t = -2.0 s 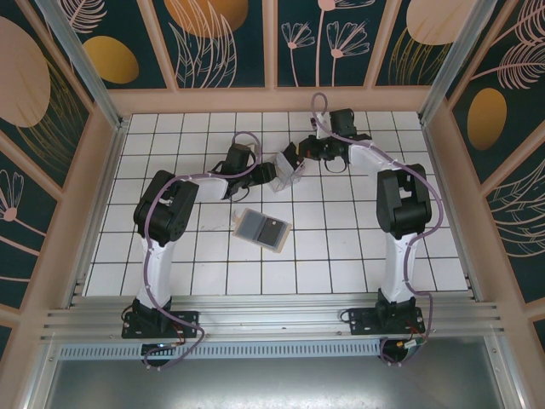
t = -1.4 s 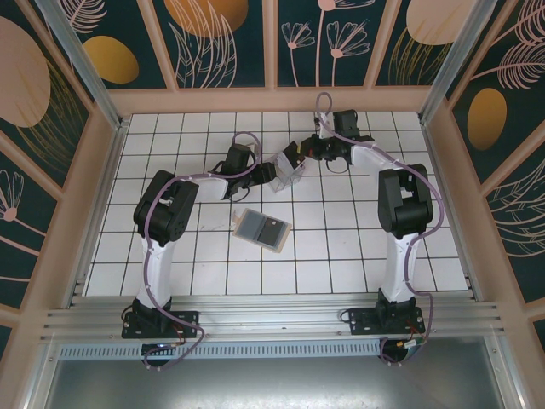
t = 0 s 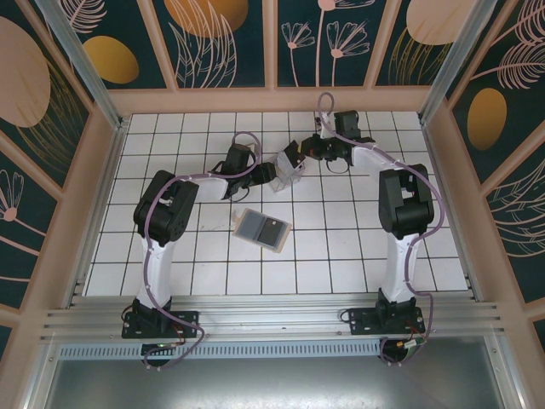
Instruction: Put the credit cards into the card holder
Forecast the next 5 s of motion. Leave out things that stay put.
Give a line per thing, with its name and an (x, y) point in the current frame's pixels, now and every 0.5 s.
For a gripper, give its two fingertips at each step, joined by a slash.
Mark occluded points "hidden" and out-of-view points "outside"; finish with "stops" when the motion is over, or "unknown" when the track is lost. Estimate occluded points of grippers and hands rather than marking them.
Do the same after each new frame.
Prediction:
black credit card: (295, 154) (294, 155) (293, 155) (295, 156) (294, 155) (293, 152) (295, 147) (299, 141) (301, 136) stops
robot's left gripper: (261, 174)/(273, 172) (261, 174)/(273, 171) (261, 174)/(273, 172) (256, 164)/(270, 161) (276, 133)/(286, 133) (279, 141)/(289, 140) (267, 152)/(277, 148) (281, 136)/(285, 133) stops
robot's right gripper: (299, 149)/(300, 149) (300, 150)/(300, 150) (297, 150)/(297, 151) (300, 152)/(300, 152) (297, 149)/(297, 149) (292, 148)/(292, 148) (305, 140)/(306, 140) (306, 136)/(306, 136) (311, 131)/(311, 132) (309, 130)/(309, 130) (306, 131)/(306, 131)

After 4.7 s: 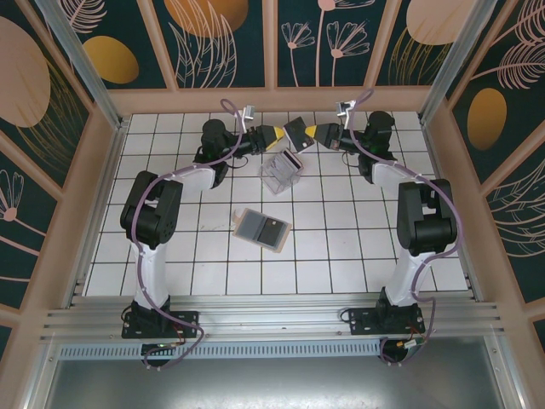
black credit card: (299, 135) (298, 135) (296, 135) (293, 137) (291, 143) (293, 146) (294, 147) (296, 147) (296, 143) (297, 139) (300, 139)
pale pink credit card: (298, 135) (297, 135) (295, 135) (292, 137) (290, 143) (292, 146) (293, 147) (294, 147) (294, 143) (295, 139) (297, 139)
robot's left gripper: (280, 135)/(282, 132) (281, 133)/(282, 131) (281, 132)/(282, 132) (278, 131)/(278, 130) (278, 139)/(278, 139) (280, 141)/(280, 141) (280, 143)/(280, 142) (282, 143)/(282, 143) (281, 138)/(281, 138) stops
robot's right gripper: (307, 130)/(307, 130) (305, 131)/(305, 131) (303, 131)/(303, 131) (299, 130)/(299, 130) (297, 140)/(297, 141) (292, 144)/(293, 146) (294, 145)/(294, 146) (297, 146)/(297, 147) (297, 141)/(297, 141) (299, 136)/(299, 137) (301, 137)/(301, 138)

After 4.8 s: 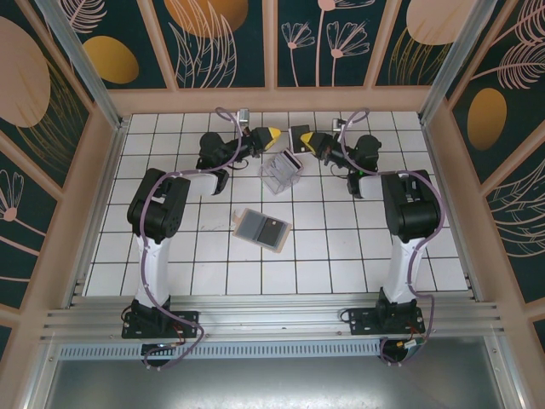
black credit card: (301, 139) (297, 139) (292, 139) (292, 142) (292, 148) (295, 160) (299, 163) (296, 162) (295, 164) (295, 164) (295, 154)
pale pink credit card: (299, 139) (295, 139) (290, 139) (290, 141) (289, 143) (290, 148) (294, 151) (290, 150) (288, 152) (288, 152) (288, 142)
robot's left gripper: (278, 132)/(278, 132) (278, 137)/(279, 134) (279, 134)/(279, 133) (279, 135)/(279, 135) (279, 134)/(279, 134) (274, 138)/(274, 138) (267, 133)/(271, 126) (284, 148)/(288, 143) (285, 143)/(285, 143) (284, 143)/(284, 143) (284, 135)/(284, 134)
robot's right gripper: (303, 136)/(303, 137) (297, 136)/(297, 136) (293, 137)/(293, 137) (293, 136)/(293, 138) (293, 138)/(293, 140) (293, 147)/(293, 147) (298, 152)/(298, 152) (294, 147)/(294, 148) (293, 150)/(293, 150) (292, 150)/(292, 150) (292, 141)/(293, 141)

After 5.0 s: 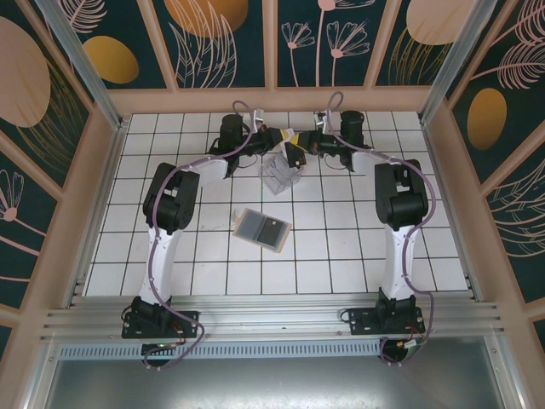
pale pink credit card: (288, 142) (288, 142) (289, 141) (284, 138) (281, 136) (279, 137) (278, 141) (280, 145) (283, 157) (279, 196) (275, 225)
robot's left gripper: (284, 135)/(284, 134) (284, 133)/(284, 133) (285, 133)/(285, 133) (279, 129)/(279, 128) (277, 129)/(277, 128) (274, 116)/(274, 116) (274, 134)/(274, 134) (277, 136)/(277, 136) (276, 137)/(279, 137) (247, 167)/(256, 166) (233, 216)/(240, 215)
robot's right gripper: (292, 141)/(293, 141) (292, 139)/(292, 140) (293, 140)/(294, 140) (294, 141)/(296, 142) (293, 144)/(294, 144) (292, 143)/(295, 144) (294, 132)/(296, 133) (285, 139)/(287, 140) (284, 145)/(285, 145) (278, 203)/(278, 203) (279, 219)/(279, 220)

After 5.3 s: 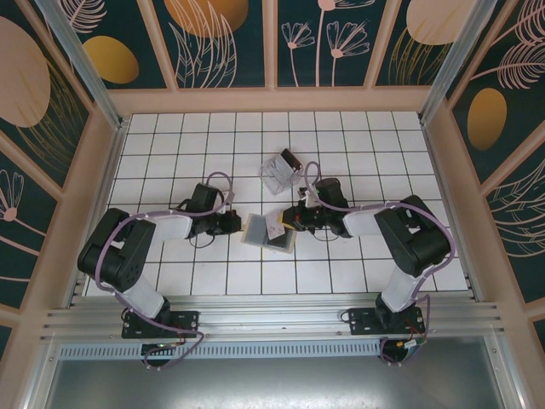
pale pink credit card: (275, 224) (278, 229) (277, 232) (275, 234) (270, 234) (263, 234) stops
robot's left gripper: (239, 224)/(241, 224) (242, 233)/(243, 233) (243, 235)/(243, 235) (244, 236)/(244, 236) (248, 236)/(249, 236) (250, 237)/(250, 236) (248, 232)/(249, 232) stops
robot's right gripper: (279, 220)/(279, 220) (285, 220)/(285, 221) (283, 229)/(283, 230) (280, 231)/(280, 231) (276, 231)/(276, 231) (267, 230)/(268, 230) (271, 227)/(276, 228) (298, 224)/(303, 226) (294, 228)/(300, 230) (294, 231)/(300, 233) (288, 226)/(293, 229)

